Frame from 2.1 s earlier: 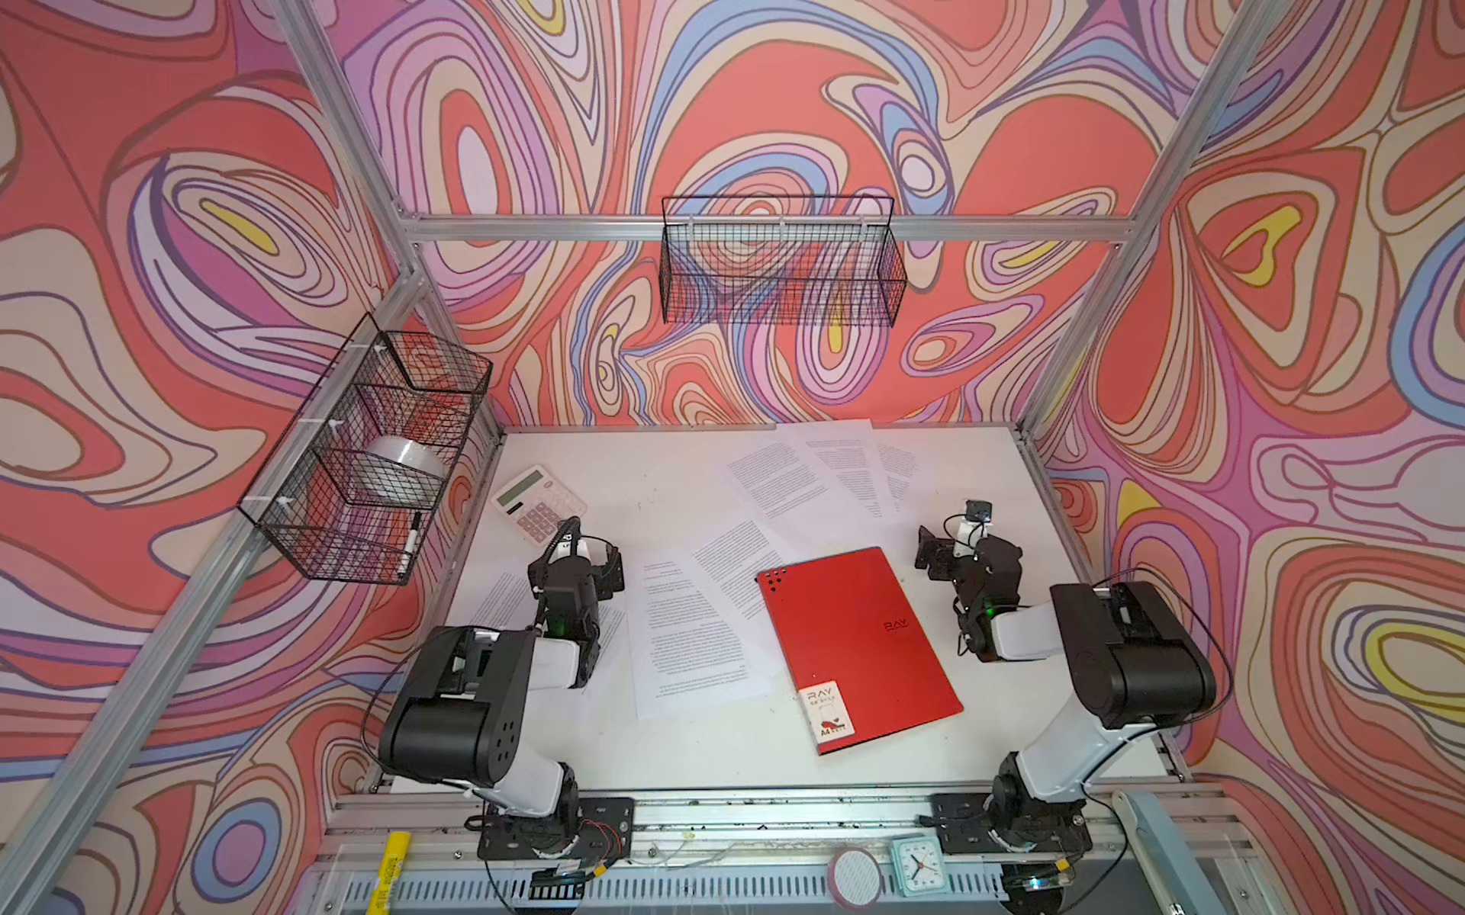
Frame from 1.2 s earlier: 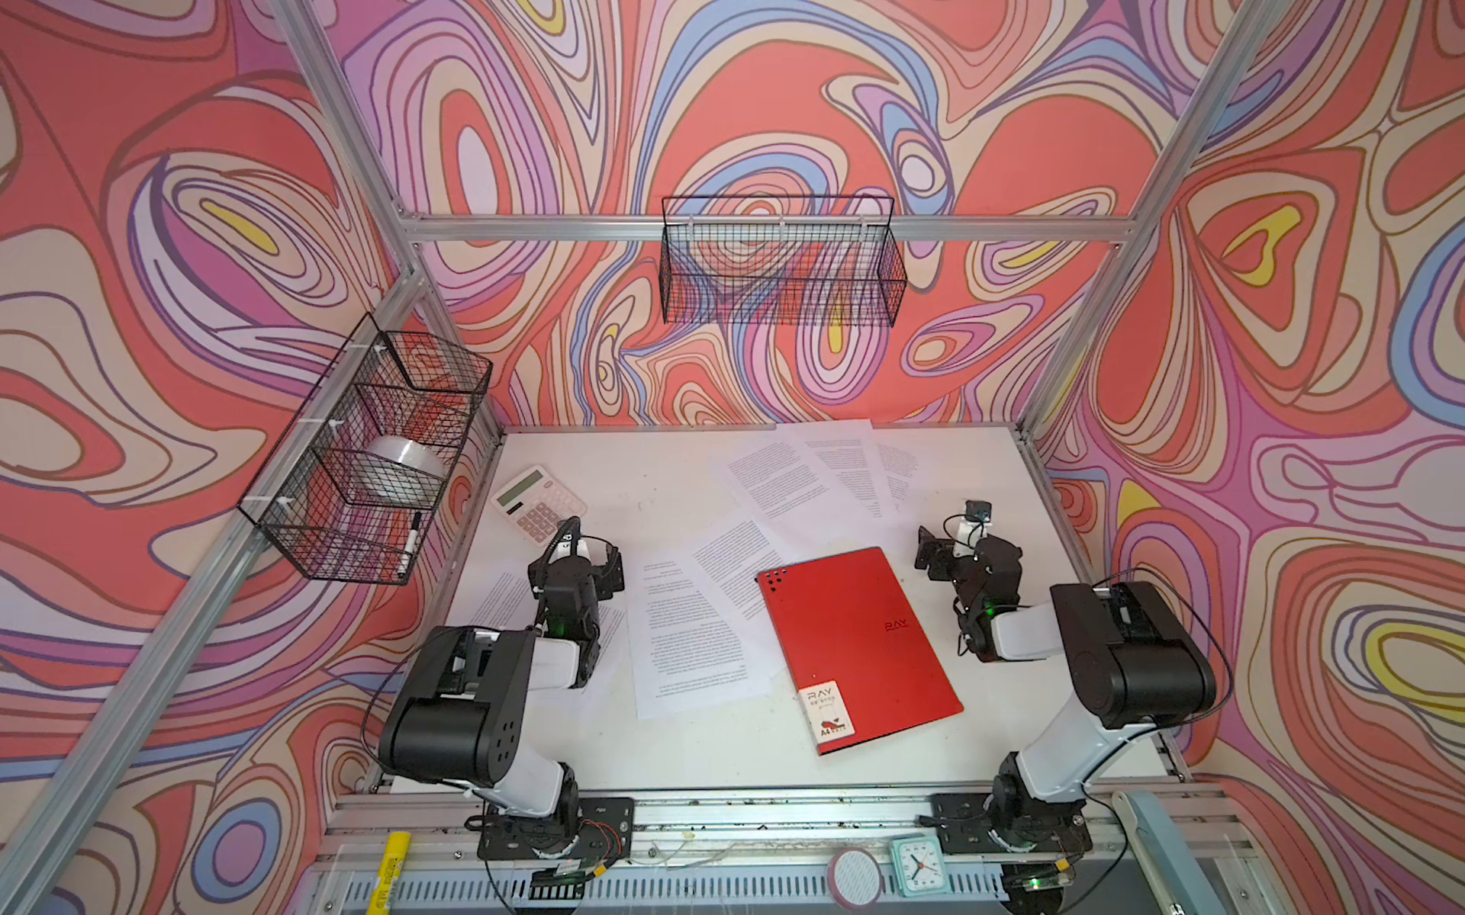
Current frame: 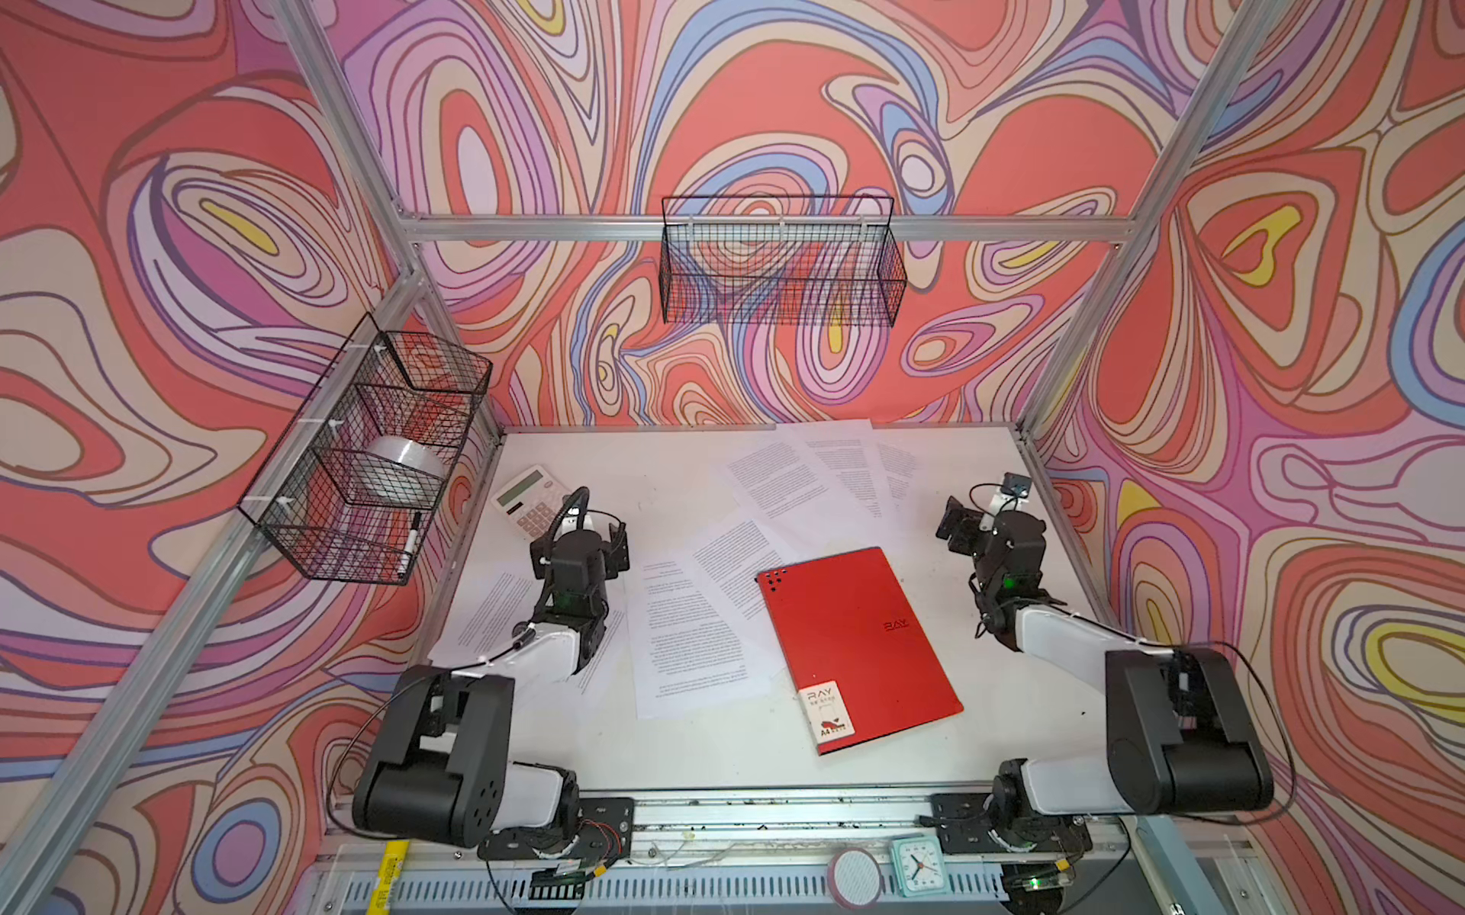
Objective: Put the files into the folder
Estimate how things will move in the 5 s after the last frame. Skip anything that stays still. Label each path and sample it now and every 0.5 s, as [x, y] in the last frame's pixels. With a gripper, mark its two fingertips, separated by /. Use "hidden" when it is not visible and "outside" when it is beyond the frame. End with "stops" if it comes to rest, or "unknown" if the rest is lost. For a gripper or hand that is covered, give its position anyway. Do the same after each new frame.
red folder with black interior: [858, 647] [858, 647] [858, 647] [858, 647] [865, 647] [873, 647] [875, 647] [877, 640] [879, 626] [879, 620] [893, 616]
printed paper sheet: [753, 581] [753, 581] [753, 581] [753, 581] [760, 579] [765, 578] [768, 576] [773, 574] [777, 572] [783, 572] [795, 570]
robot's left gripper: [551, 529]/[610, 522] [688, 546]/[737, 533] [766, 634]/[801, 625] [777, 640]/[797, 633] [786, 632]/[794, 629] [794, 623]/[800, 621] [796, 622]/[802, 620] [799, 619]/[805, 617] [796, 612]/[801, 610] [792, 613]/[797, 611] [775, 608]/[791, 603]
robot's right gripper: [954, 496]/[1007, 510] [952, 517]/[988, 543] [910, 572]/[945, 600] [907, 592]/[943, 622] [899, 592]/[934, 623] [904, 586]/[942, 616] [903, 594]/[942, 624] [905, 591]/[943, 621] [922, 565]/[936, 576] [911, 570]/[911, 570] [924, 554]/[924, 554]

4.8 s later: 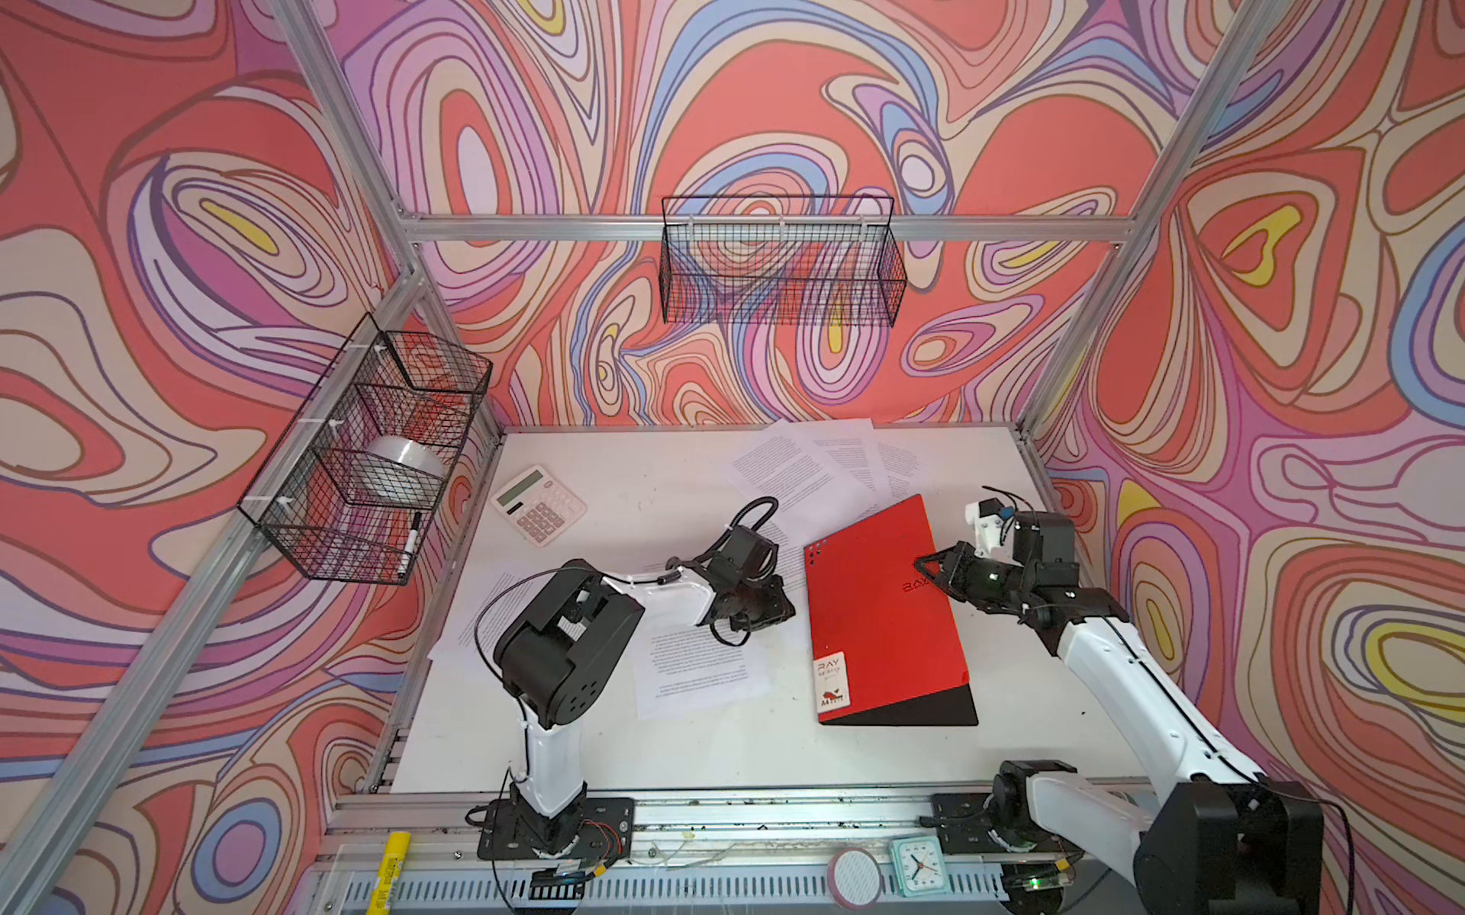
red folder with black interior: [888, 618] [902, 612] [893, 614] [883, 621] [836, 642] stops
robot's left gripper: [782, 617]/[794, 613] [735, 569]/[765, 561] [667, 591]/[712, 579] [642, 585]/[696, 568] [599, 566]/[655, 543] [676, 638]/[727, 624] [711, 658]/[758, 644] stops
robot's right gripper: [918, 562]/[918, 562] [925, 548]/[925, 548] [893, 550]/[893, 550] [815, 554]/[831, 555] [695, 591]/[724, 585] [835, 594]/[848, 595] [843, 647]/[850, 649] stops

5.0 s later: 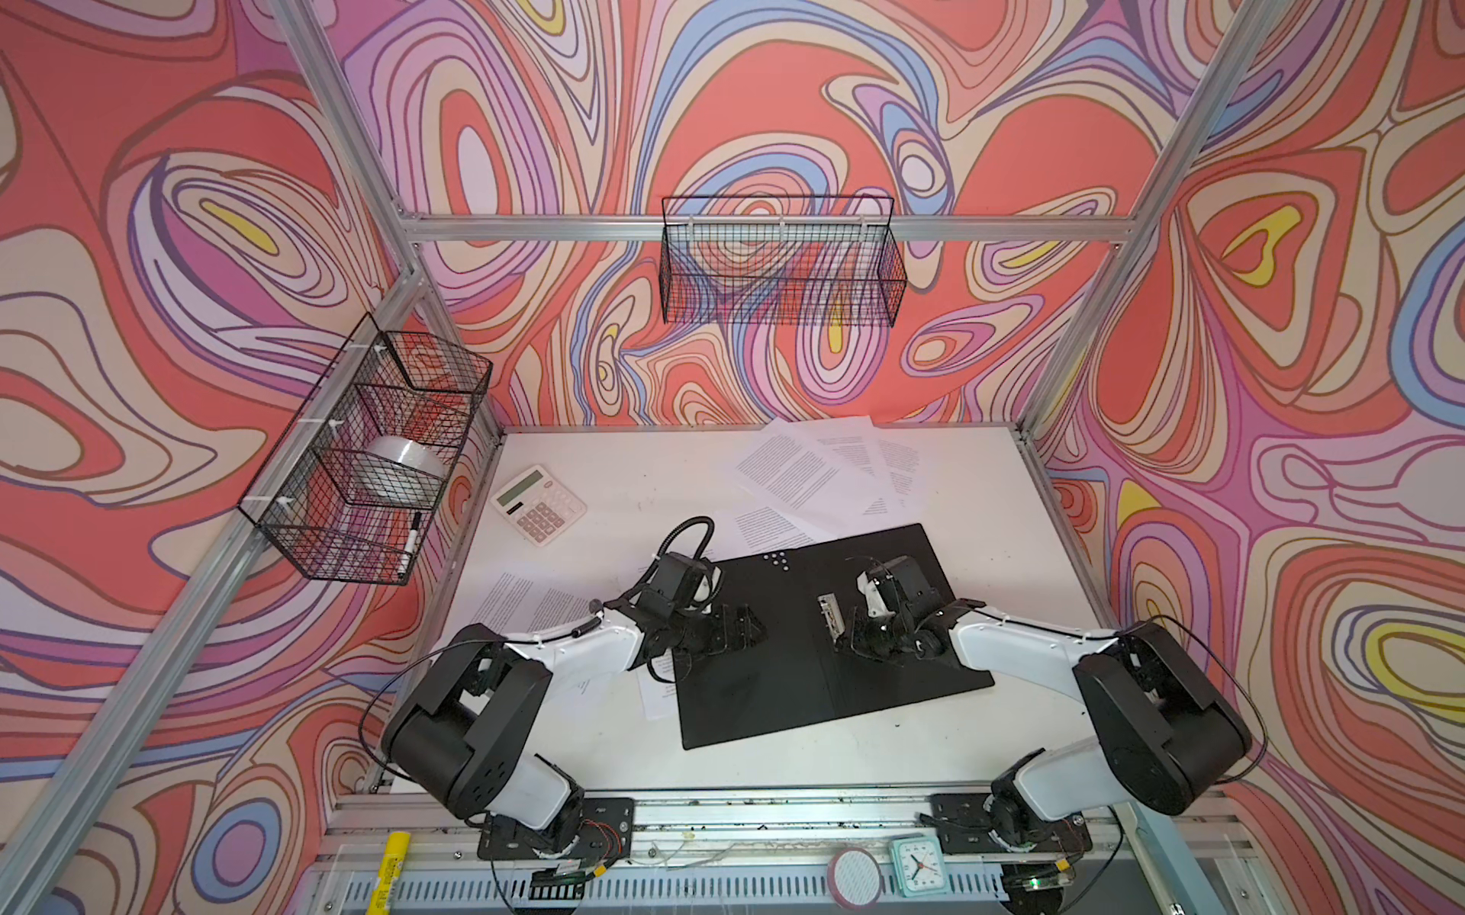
robot's right gripper: [841, 645]/[841, 645] [844, 637]/[844, 637] [854, 645]/[854, 645] [855, 641]/[855, 641] [852, 627]/[852, 627] [857, 631]/[857, 631] [862, 637]/[862, 637] [855, 636]/[855, 636] [852, 624]/[852, 624] [841, 598]/[841, 598] [838, 628]/[838, 628]

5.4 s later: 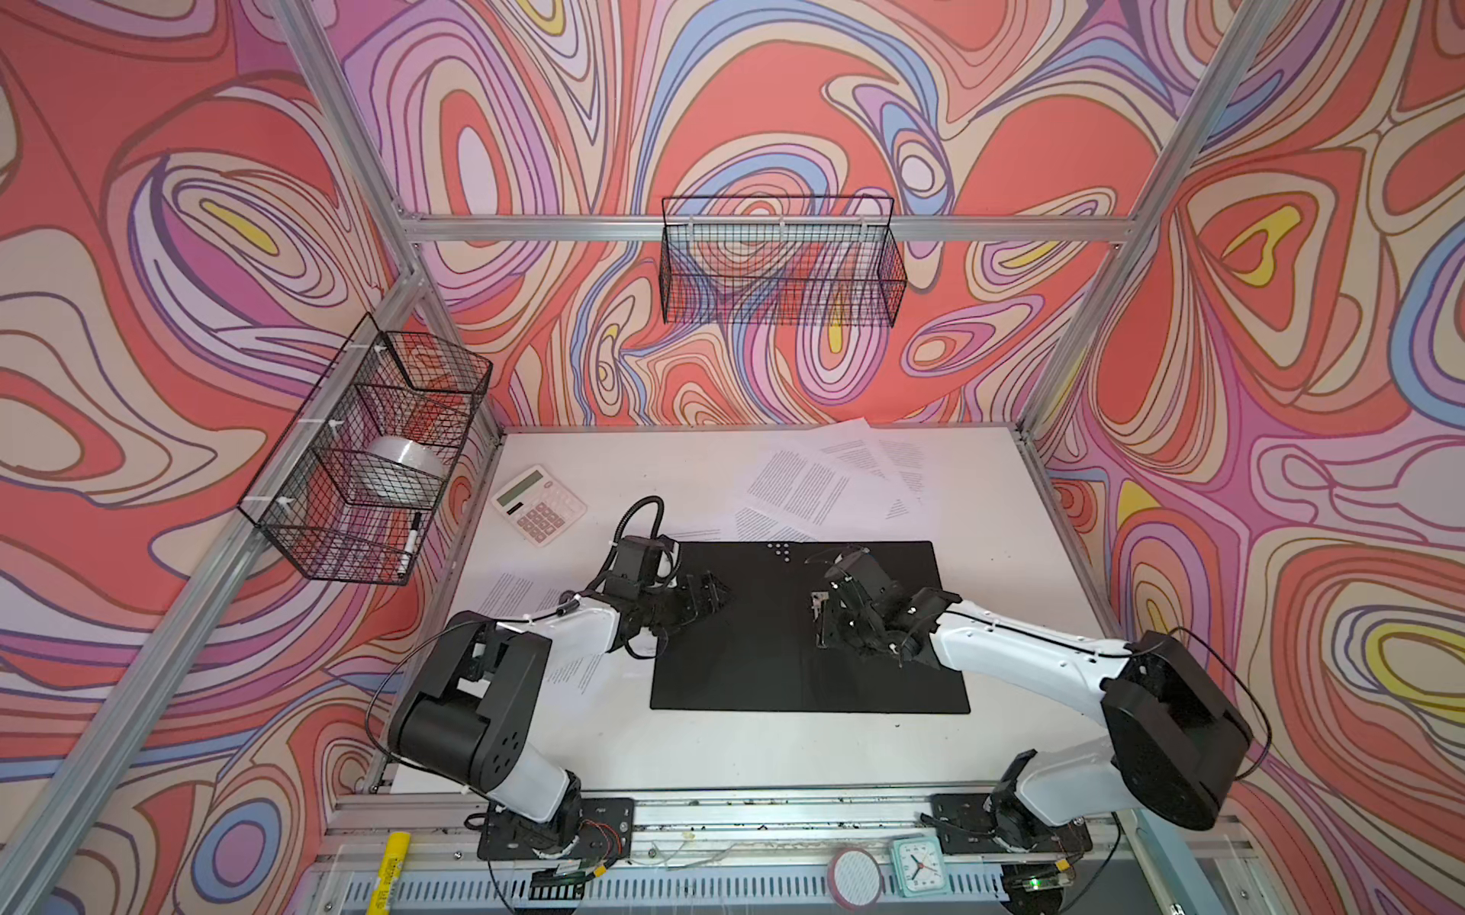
robot's left gripper: [694, 617]/[731, 598] [699, 640]/[741, 623] [758, 626]/[798, 611] [774, 620]/[811, 604] [779, 617]/[814, 602] [777, 619]/[812, 607] [775, 611]/[809, 602] stops

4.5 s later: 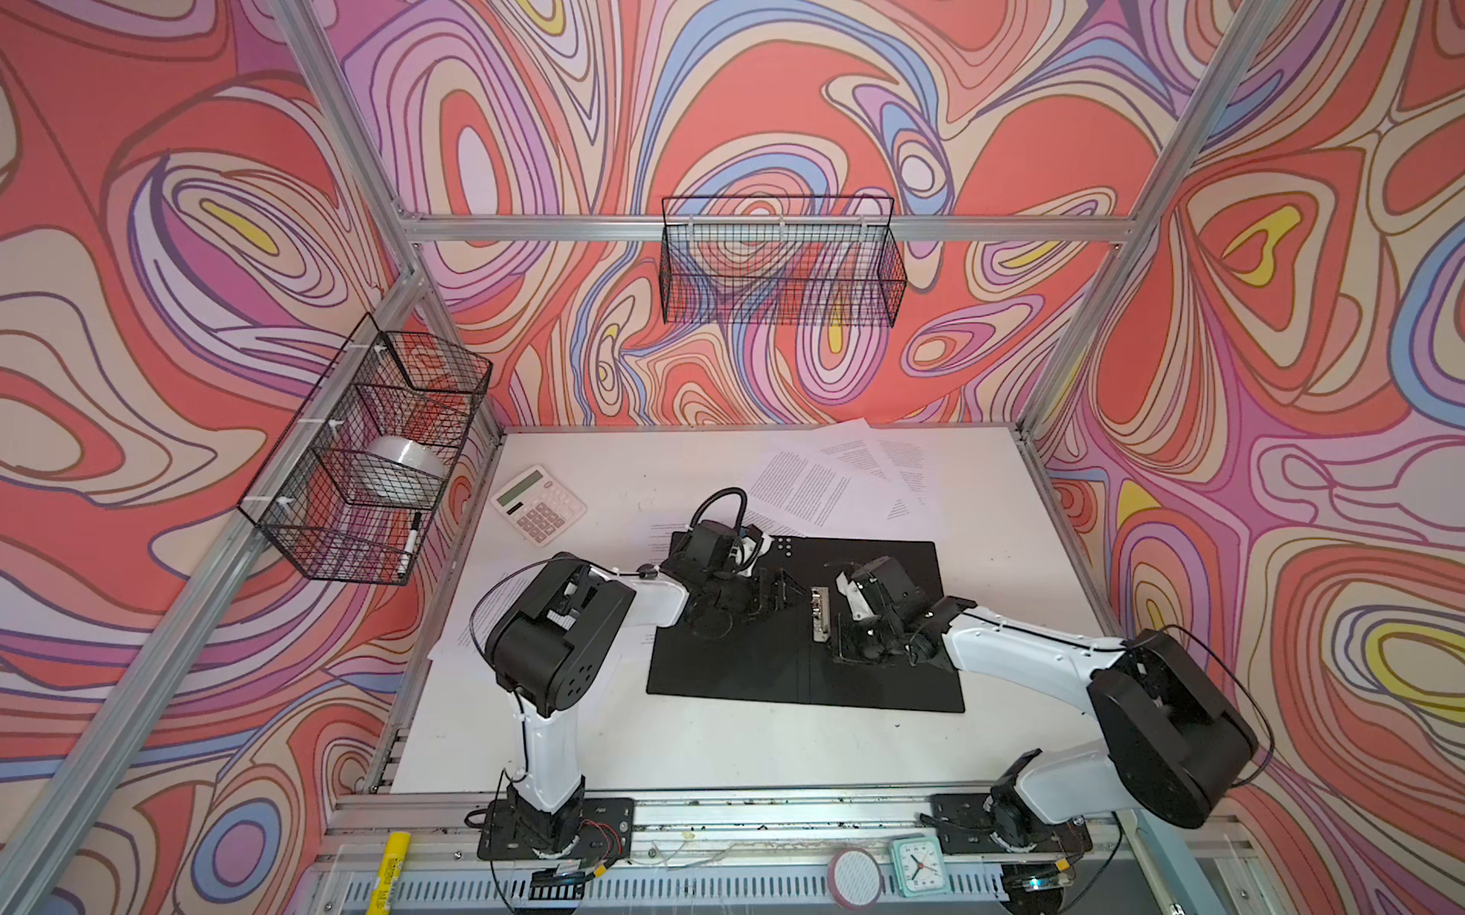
printed paper sheet: [531, 634] [531, 634] [531, 634] [531, 634] [532, 632] [537, 625] [541, 619] [546, 612] [553, 604] [560, 597] [569, 588]
robot's left gripper: [775, 612]/[806, 603] [769, 614]/[802, 602] [766, 618]/[798, 603] [701, 619]/[749, 602] [575, 699]/[618, 650] [570, 726]/[606, 670] [585, 682]/[618, 634] [611, 635]/[650, 597] [562, 630]/[592, 581] [529, 631]/[555, 581] [536, 615]/[560, 569]
robot's right gripper: [825, 647]/[825, 647] [805, 614]/[807, 614] [797, 574]/[806, 577] [791, 560]/[817, 564] [719, 599]/[754, 589] [695, 601]/[729, 591] [690, 605]/[722, 594] [689, 604]/[722, 595] [695, 614]/[730, 603] stops

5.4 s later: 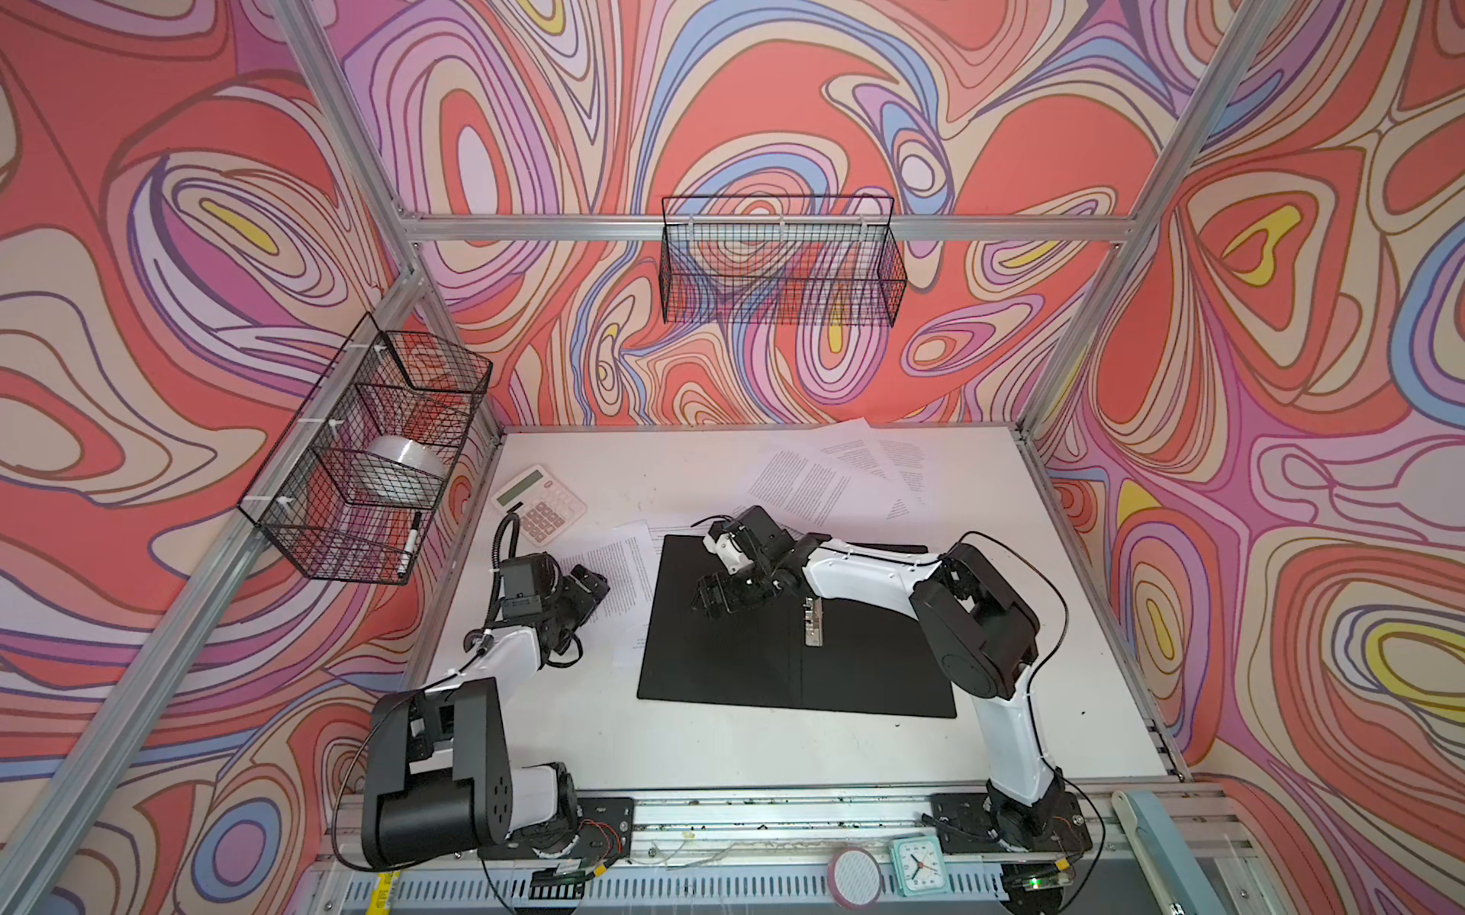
printed paper sheet: [581, 581] [597, 579] [595, 588] [601, 585] [628, 568] [646, 568] [656, 579] [657, 585] stops
robot's left gripper: [576, 624]/[606, 584] [619, 632]/[659, 597] [540, 642]/[576, 594] [554, 640]/[587, 594] [614, 625]/[649, 589] [578, 608]/[613, 567] [557, 606]/[589, 566] [561, 586]/[592, 549] [586, 594]/[609, 554] [596, 596]/[613, 553] [586, 589]/[597, 567]
robot's right gripper: [691, 610]/[727, 602] [686, 607]/[722, 599] [692, 608]/[722, 601] [690, 609]/[723, 601] [691, 606]/[724, 597] [691, 604]/[718, 596] [670, 595]/[679, 592] [666, 596]/[675, 593] stops

